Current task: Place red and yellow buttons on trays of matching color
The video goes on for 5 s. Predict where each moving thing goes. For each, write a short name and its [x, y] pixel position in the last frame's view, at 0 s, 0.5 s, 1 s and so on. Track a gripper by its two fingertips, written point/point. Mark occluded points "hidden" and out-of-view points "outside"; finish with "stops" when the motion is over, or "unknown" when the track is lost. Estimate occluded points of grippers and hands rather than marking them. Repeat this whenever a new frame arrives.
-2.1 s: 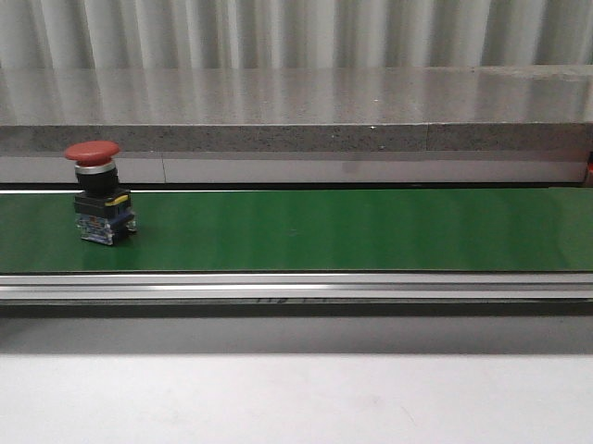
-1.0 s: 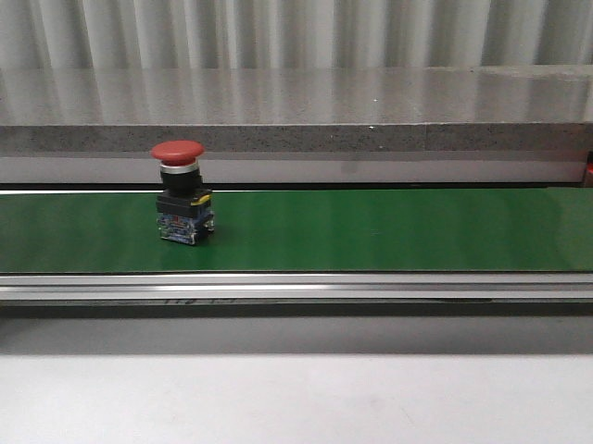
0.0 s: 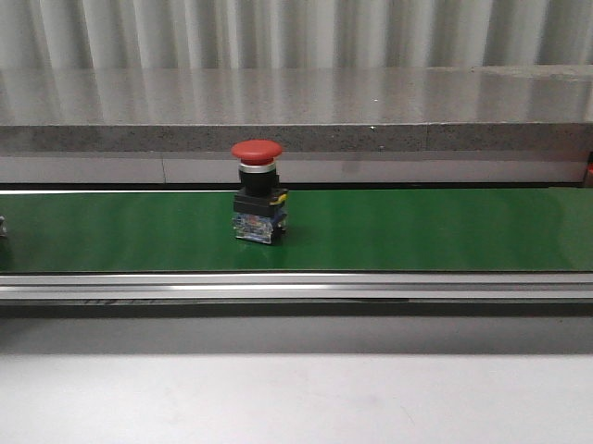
red mushroom push button: [258, 191] [297, 191] [335, 191] [373, 191] [410, 190] [449, 190] [489, 190] [528, 190] hidden hidden hidden
yellow mushroom push button: [1, 225] [27, 216] [53, 206] [80, 197] [116, 196] [154, 196] [192, 196] [231, 195] [268, 195] [306, 195] [346, 194]
black robot gripper: outside outside outside outside outside [559, 111]/[570, 100] [536, 140]/[551, 130] [498, 188]/[519, 179] outside outside outside

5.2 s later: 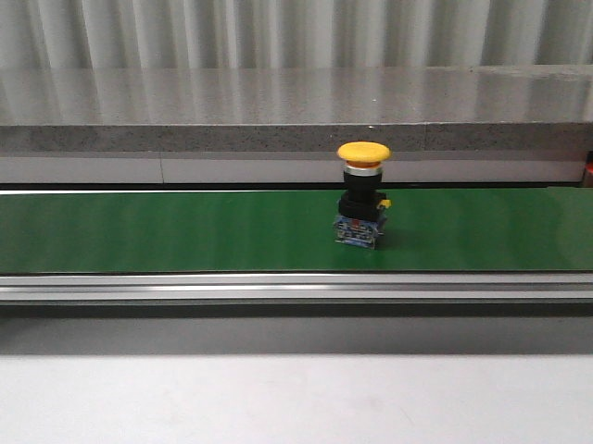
yellow mushroom push button: [362, 194] [402, 194] [442, 194] [484, 193] [524, 192] [562, 192] [586, 207] hidden hidden hidden hidden

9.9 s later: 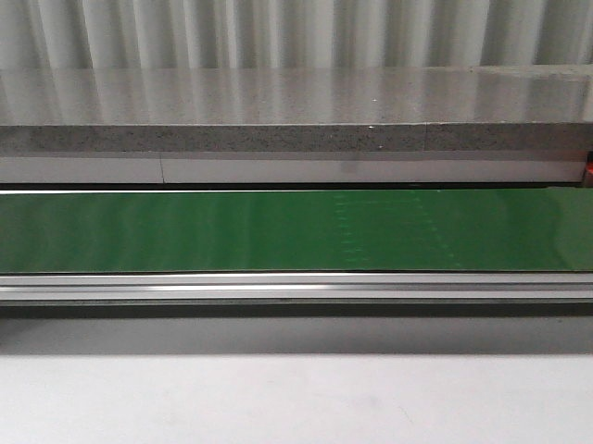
red mushroom push button: hidden hidden hidden hidden hidden hidden hidden [2, 222] [9, 201] [38, 194] [75, 193]

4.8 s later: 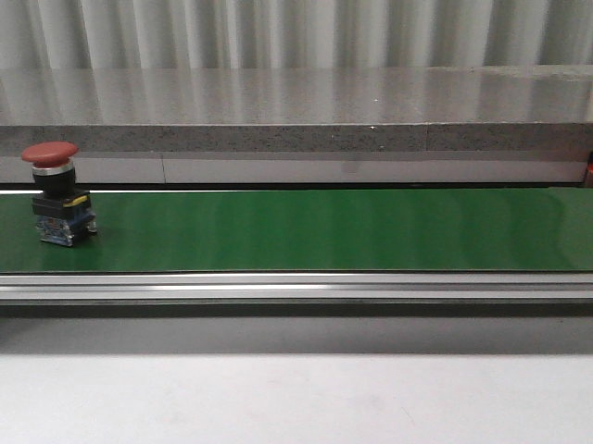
red mushroom push button: [59, 193] [97, 193] [130, 193] [169, 193] [210, 192] [249, 192] [285, 192] [321, 192] [358, 191] [394, 191] [428, 187]
yellow mushroom push button: hidden hidden hidden hidden hidden hidden hidden [14, 194] [39, 193] [73, 193] [110, 193]
black robot gripper: outside outside outside outside outside outside outside outside outside [530, 137]/[541, 124] [468, 166]/[484, 157]

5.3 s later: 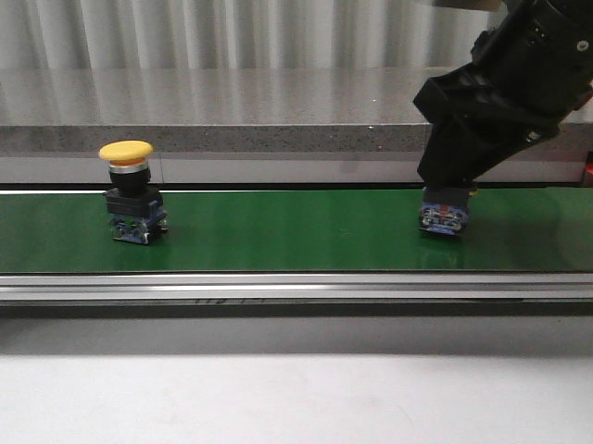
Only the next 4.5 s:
red mushroom push button: [448, 184] [589, 42] hidden hidden hidden hidden hidden hidden hidden hidden
yellow mushroom push button: [132, 192] [170, 191] [208, 191] [245, 191] [282, 191] [318, 191] [356, 190] [395, 190] [430, 189] [466, 189]
black robot gripper: [431, 183]/[449, 177] outside outside outside outside outside outside [584, 104]/[590, 92] [515, 148]/[527, 138] [447, 192]/[464, 183]

